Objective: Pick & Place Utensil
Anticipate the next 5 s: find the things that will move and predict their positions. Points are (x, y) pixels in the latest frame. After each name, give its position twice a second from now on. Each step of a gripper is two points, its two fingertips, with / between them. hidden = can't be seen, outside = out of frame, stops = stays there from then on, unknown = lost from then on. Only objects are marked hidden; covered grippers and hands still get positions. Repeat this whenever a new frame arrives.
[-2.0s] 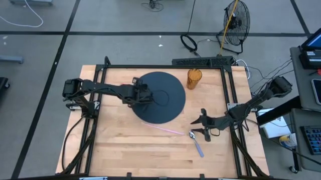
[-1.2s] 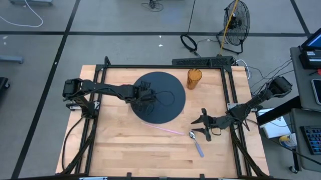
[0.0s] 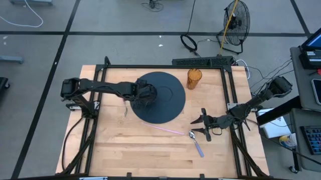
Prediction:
fork with red handle: (125, 105) (125, 105) (125, 105) (124, 104) (122, 104) (121, 104) (119, 103) (117, 102) (115, 97) (119, 90) (128, 85)
robot's left gripper: (144, 92)/(144, 94) (125, 85)/(125, 86) (121, 90)/(122, 91) (117, 91)/(123, 94) (120, 94)/(124, 96) (120, 95)/(123, 96) (120, 97)/(122, 98) (120, 96)/(121, 96) (119, 90)/(120, 90) (123, 82)/(123, 82) (133, 76)/(133, 77)

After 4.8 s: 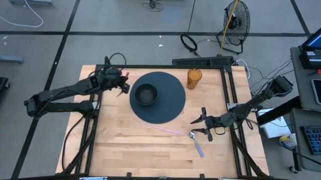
fork with red handle: (123, 84) (136, 86) (146, 87) (147, 88) (148, 89) (147, 90) (150, 91) (153, 91) stops
robot's left gripper: (127, 77)/(128, 78) (142, 77)/(143, 78) (152, 82)/(153, 83) (152, 84)/(153, 85) (152, 85)/(152, 86) (151, 86)/(152, 87) (152, 86)/(153, 89) (152, 87)/(153, 89) (152, 87)/(153, 89) (153, 91)/(153, 94) (145, 111)/(144, 114)

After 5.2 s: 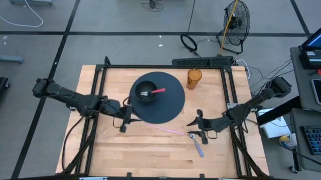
spoon with blue handle: (197, 144) (197, 144) (197, 144) (197, 144) (197, 144) (197, 144) (198, 143) (197, 140) (192, 139) (185, 137) (174, 133)
robot's right gripper: (187, 132)/(187, 126) (190, 138)/(190, 132) (194, 145)/(196, 140) (195, 143)/(198, 138) (194, 142)/(197, 138) (196, 144)/(198, 140) (200, 141)/(200, 140) (196, 140)/(196, 138) (188, 139)/(188, 138) (183, 140)/(183, 138) (168, 132)/(168, 130)

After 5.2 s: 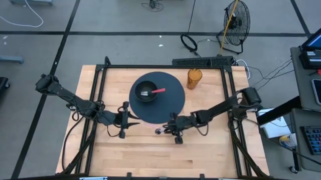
spoon with blue handle: (169, 131) (154, 134) stops
robot's left gripper: (140, 120)/(140, 123) (137, 120)/(136, 123) (135, 121)/(135, 125) (135, 122)/(135, 125) (142, 125)/(141, 128) (153, 130)/(152, 133) (158, 131)/(157, 137) (159, 133)/(159, 137) (158, 133)/(157, 137) (156, 132)/(156, 134) (156, 131)/(156, 134)
robot's right gripper: (164, 133)/(164, 131) (151, 135)/(150, 134) (150, 134)/(150, 133) (150, 136)/(149, 132) (166, 134)/(165, 129) (189, 131)/(189, 126) (192, 128)/(192, 124) stops

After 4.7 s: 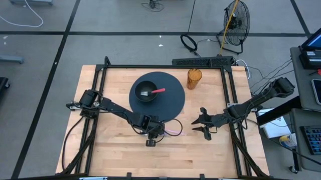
spoon with blue handle: (152, 134) (151, 133) (149, 132) (147, 132) (147, 132) (148, 132) (146, 132) (137, 132) (128, 132) (124, 132) (124, 132)
robot's left gripper: (156, 132)/(156, 134) (155, 134)/(155, 136) (149, 130)/(149, 135) (157, 130)/(156, 135) (159, 131)/(158, 135) (157, 131)/(157, 134) (157, 132)/(156, 135) (158, 132)/(158, 132) (153, 126)/(153, 129) (135, 118)/(135, 122) (125, 124)/(127, 130)

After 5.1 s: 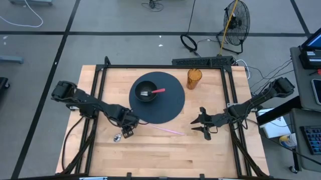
spoon with blue handle: (124, 132) (124, 132) (124, 132) (124, 132) (123, 131) (123, 129) (123, 128) (125, 126) (126, 125) (127, 124) (128, 122)
robot's left gripper: (124, 124)/(127, 130) (121, 126)/(124, 132) (122, 128)/(124, 133) (123, 127)/(125, 130) (123, 126)/(125, 128) (124, 125)/(125, 127) (125, 125)/(126, 127) (127, 124)/(127, 125) (126, 123)/(127, 124) (128, 120)/(128, 121) (129, 117)/(129, 119)

